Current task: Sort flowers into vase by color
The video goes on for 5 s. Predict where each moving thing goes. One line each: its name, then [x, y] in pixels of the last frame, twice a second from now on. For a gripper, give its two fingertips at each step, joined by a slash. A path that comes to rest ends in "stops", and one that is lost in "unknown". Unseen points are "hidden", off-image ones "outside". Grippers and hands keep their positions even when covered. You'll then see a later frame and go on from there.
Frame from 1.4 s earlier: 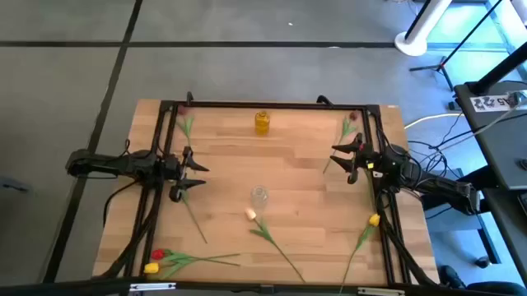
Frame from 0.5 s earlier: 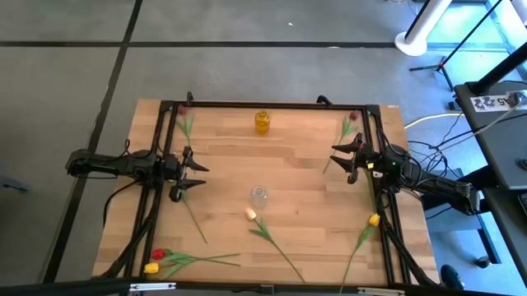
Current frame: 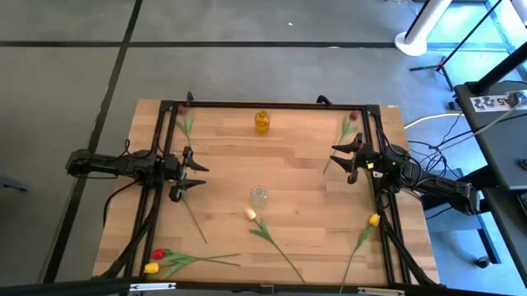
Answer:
purple tulip: [343, 136] [343, 136] [343, 136] [343, 136] [343, 136] [341, 135] [331, 126] [321, 117] [305, 105] [279, 100] [267, 86]
robot's right gripper: [330, 156]/[331, 148] [330, 156]/[331, 148] [330, 157]/[331, 149] [333, 148]/[334, 141] [325, 132]/[331, 129] [338, 133]/[347, 134] [343, 129]/[351, 133] [342, 131]/[342, 131] [300, 99]/[301, 99] [278, 96]/[278, 96] [263, 82]/[263, 82]

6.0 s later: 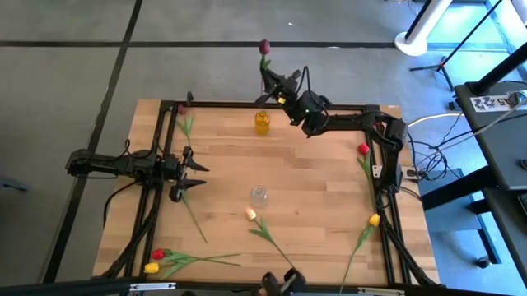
purple tulip: [264, 72] [262, 77] [258, 86] [258, 102] stops
red tulip: [367, 173] [367, 173] [367, 173] [367, 173] [367, 173] [367, 173] [367, 173] [367, 173] [346, 165] [310, 126] [279, 89]
robot's right gripper: [262, 66]/[262, 66] [260, 71]/[261, 71] [257, 82]/[257, 81] [255, 98]/[259, 96] [263, 105]/[272, 100] [320, 151]/[332, 146] [353, 164]/[362, 162] [362, 171]/[369, 171] [347, 160]/[347, 160] [283, 95]/[283, 95] [278, 90]/[278, 90]

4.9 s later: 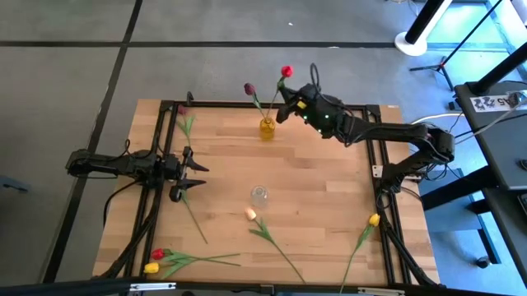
red tulip: [279, 89] [279, 92] [278, 102] [277, 111] stops
purple tulip: [188, 134] [188, 134] [188, 134] [188, 134] [188, 134] [188, 134] [188, 134] [189, 132] [192, 129] [216, 126] [243, 104]
robot's left gripper: [209, 172]/[206, 182] [209, 172]/[206, 182] [208, 171]/[206, 182] [206, 169]/[203, 180] [208, 142]/[212, 150] [192, 124]/[200, 125] [181, 127]/[190, 126] [184, 136]/[192, 135] [195, 127]/[196, 127] [229, 130]/[229, 130] [256, 107]/[256, 107]
robot's right gripper: [279, 88]/[279, 88] [282, 88]/[282, 88] [277, 95]/[277, 95] [271, 109]/[275, 106] [279, 112]/[291, 101] [290, 124]/[303, 108] [297, 153]/[307, 136] [306, 179]/[314, 161] [318, 196]/[324, 177] [314, 190]/[322, 172] [300, 161]/[312, 145]

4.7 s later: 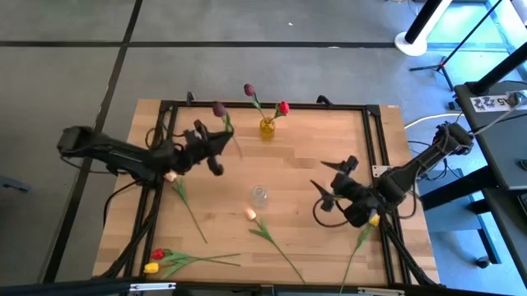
purple tulip: [227, 127] [253, 89] [263, 87] [269, 93] [274, 98] stops
robot's left gripper: [233, 131]/[234, 132] [257, 93]/[257, 93] [265, 90]/[266, 90] [270, 95]/[270, 95] [274, 103]/[276, 106] [264, 109]/[268, 115] [233, 180]/[234, 187] [195, 246]/[199, 251] [171, 268]/[176, 273] [165, 259]/[168, 266] [174, 250]/[175, 257]
robot's right gripper: [310, 179]/[321, 162] [297, 154]/[309, 138] [297, 148]/[309, 133] [296, 148]/[309, 133] [295, 151]/[307, 136] [294, 154]/[305, 138] [295, 154]/[305, 137] [294, 167]/[302, 149] [307, 197]/[312, 177] stops

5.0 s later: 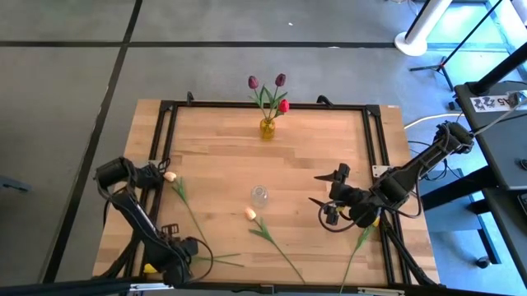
red tulip: [194, 258] [198, 224] [254, 182] [259, 146] [272, 169] [275, 178] [274, 171] [267, 156] [266, 126] [265, 112] [257, 97]
robot's left gripper: [174, 250]/[175, 257] [191, 223]/[191, 223] [236, 164]/[236, 164] [244, 133]/[244, 133] [261, 152]/[261, 152] [265, 159]/[265, 160] [268, 160]/[267, 162] [246, 164]/[246, 173] [229, 179]/[231, 187] [233, 181]/[235, 188] [232, 171]/[236, 178]
robot's right gripper: [309, 198]/[314, 179] [311, 197]/[316, 176] [320, 181]/[327, 161] [310, 155]/[316, 139] [275, 171]/[276, 157] [271, 177]/[271, 171] [270, 175]/[270, 174] [266, 153]/[266, 152] [268, 123]/[268, 123] [269, 114]/[269, 114] [255, 97]/[255, 97]

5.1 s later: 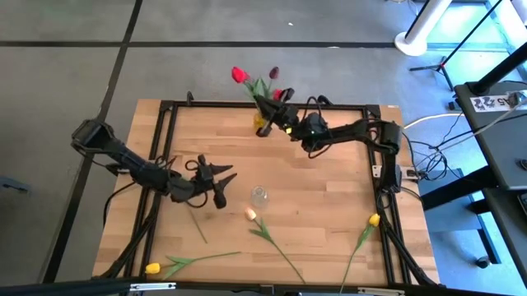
purple tulip: [253, 97] [249, 95] [245, 94] [245, 94] [245, 94] [245, 94] [245, 94] [243, 93] [238, 89] stops
red tulip: [270, 107] [266, 103] [263, 99] [263, 99] [263, 99] [263, 99] [263, 99] [261, 99] [257, 97] stops
purple tulip: [268, 93] [263, 90] [258, 87] [258, 87] [258, 87] [258, 87] [258, 87] [256, 87] [253, 85] stops
red tulip: [255, 94] [249, 111] [243, 128] [236, 132] [236, 137] [244, 142] [254, 128] [262, 102] [262, 90] [261, 86] [254, 86]
amber glass vase: [261, 122] [257, 120] [254, 118] [254, 118] [254, 118] [254, 118] [254, 118] [252, 117] [248, 114] stops
robot's left gripper: [234, 167]/[237, 174] [248, 153]/[250, 161] [256, 144]/[257, 155] [256, 144]/[256, 145] [243, 145]/[243, 145] [249, 152]/[249, 152] [250, 152]/[251, 156] [229, 148]/[232, 154] [228, 153]/[230, 157] [228, 140]/[230, 144] [226, 116]/[228, 119]
robot's right gripper: [255, 95]/[255, 95] [253, 111]/[253, 111] [249, 126]/[249, 126] [240, 132]/[240, 131] [236, 144]/[239, 132] [243, 149]/[247, 137] [245, 140]/[246, 140] [262, 87]/[262, 86] [261, 87]/[261, 87] [260, 85]/[261, 84] [253, 85]/[254, 85]

